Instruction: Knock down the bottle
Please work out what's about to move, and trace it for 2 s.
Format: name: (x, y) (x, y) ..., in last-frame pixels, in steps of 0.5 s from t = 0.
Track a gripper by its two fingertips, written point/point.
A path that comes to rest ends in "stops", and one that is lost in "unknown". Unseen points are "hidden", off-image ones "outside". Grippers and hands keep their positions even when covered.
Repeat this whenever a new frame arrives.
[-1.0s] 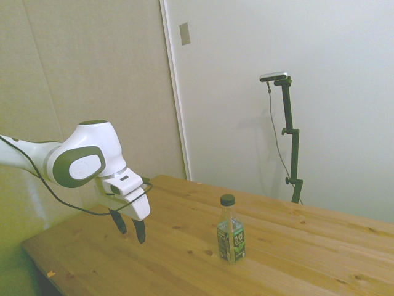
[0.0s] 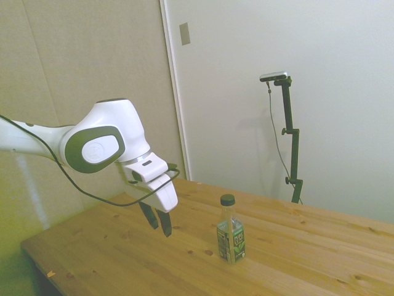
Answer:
clear bottle with green label: (231, 233) (231, 233) (231, 233) (235, 228) (239, 224)
gripper: (170, 231)/(158, 224) (195, 223)/(191, 220) (214, 217)/(214, 217) (231, 206)/(231, 206) (238, 194)/(238, 194)

